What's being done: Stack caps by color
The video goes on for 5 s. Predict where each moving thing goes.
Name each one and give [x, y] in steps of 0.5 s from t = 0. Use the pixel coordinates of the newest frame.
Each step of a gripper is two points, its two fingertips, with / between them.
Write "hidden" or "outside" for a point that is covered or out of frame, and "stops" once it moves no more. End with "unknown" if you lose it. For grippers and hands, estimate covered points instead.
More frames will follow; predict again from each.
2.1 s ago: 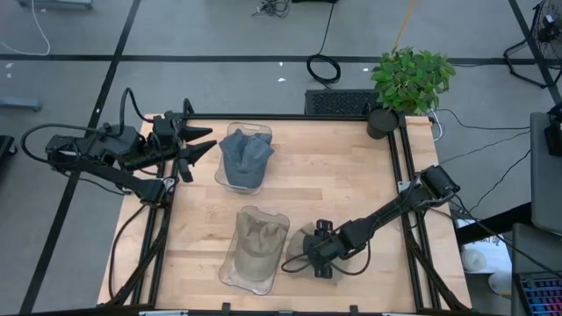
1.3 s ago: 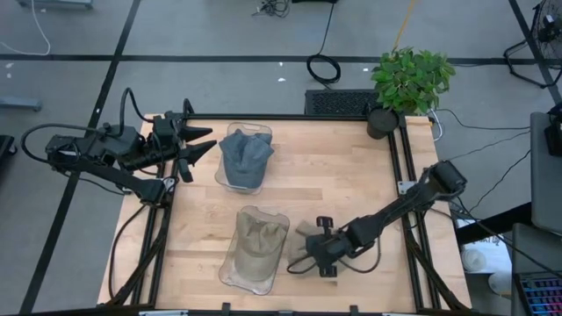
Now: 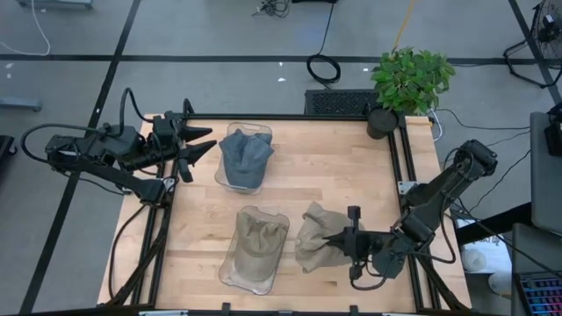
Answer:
beige cap: [323, 238] [319, 220] [315, 196] [311, 172] [308, 156] [308, 155] [308, 158] [307, 160] [289, 162] [261, 184] [265, 224]
robot's left gripper: [213, 130]/[217, 140] [213, 129]/[217, 140] [225, 134]/[229, 145] [253, 136]/[260, 145] [270, 143]/[277, 151] [283, 154]/[286, 160] [286, 155]/[290, 161] [295, 163]/[297, 168] [285, 155]/[286, 155] [261, 193]/[261, 193] [261, 205]/[261, 206]
robot's right gripper: [324, 238]/[324, 238] [320, 221]/[320, 221] [312, 189]/[312, 189] [309, 165]/[309, 165] [308, 157]/[308, 157] [308, 156]/[308, 156] [308, 159]/[308, 159] [308, 159]/[308, 159] [306, 168]/[306, 166] [302, 184]/[303, 169] [291, 206]/[286, 192]

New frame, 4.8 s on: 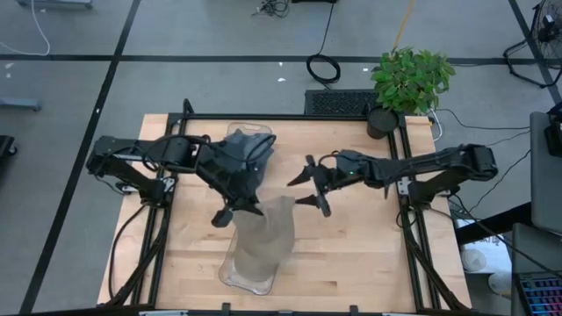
beige cap: [263, 231] [267, 210] [270, 188] [283, 175] [303, 167] [307, 172] [307, 180] [290, 167] [269, 149] [257, 176] [253, 233]
robot's left gripper: [262, 214]/[262, 214] [265, 198]/[265, 198] [273, 180]/[273, 183] [226, 126]/[233, 136] [250, 146]/[255, 159] [273, 166]/[272, 180] [282, 177]/[280, 188] [279, 195]/[278, 196] [250, 159]/[250, 159] [242, 184]/[242, 185] [235, 241]/[235, 241]
robot's right gripper: [292, 201]/[288, 186] [286, 208]/[281, 196] [290, 213]/[289, 213] [299, 196]/[299, 196] [314, 188]/[314, 188] [313, 191]/[313, 191] [314, 198]/[314, 198] [311, 192]/[311, 191] [310, 192]/[308, 174] [310, 175]/[313, 155] [311, 173]/[313, 154]

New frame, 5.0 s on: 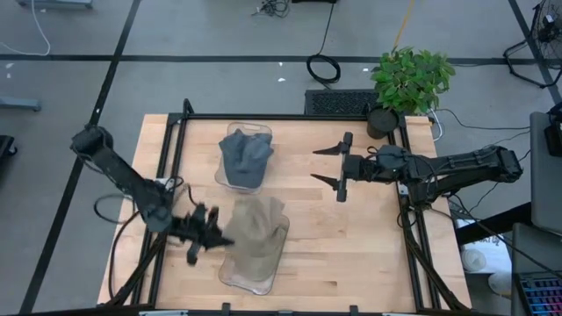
beige cap: [253, 233] [255, 242] [257, 251] [254, 253] [249, 250] [245, 248] [248, 249] stops
robot's left gripper: [235, 241]/[235, 241] [238, 277]/[238, 278] [248, 274]/[248, 275] [248, 270]/[246, 275] [241, 248]/[234, 262] [239, 223]/[235, 238] [255, 233]/[253, 246] [252, 229]/[252, 244] [238, 231]/[242, 244] [226, 228]/[229, 242] [236, 251]/[235, 262]

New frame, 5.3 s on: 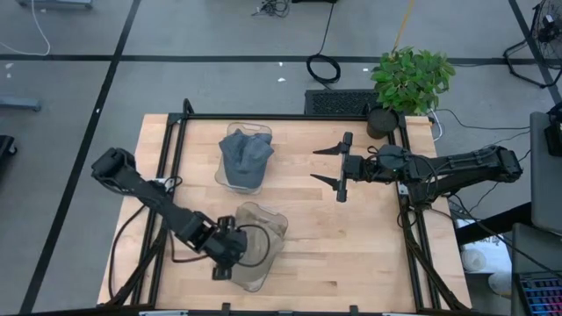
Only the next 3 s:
robot's left gripper: [237, 254]/[237, 255] [240, 255]/[240, 256] [227, 240]/[225, 242] [223, 200]/[222, 204] [214, 194]/[212, 199] stops
robot's right gripper: [311, 174]/[313, 153] [311, 173]/[313, 153] [326, 170]/[329, 151] [343, 168]/[348, 152] [344, 176]/[349, 161] [351, 178]/[355, 165] [351, 185]/[352, 175]

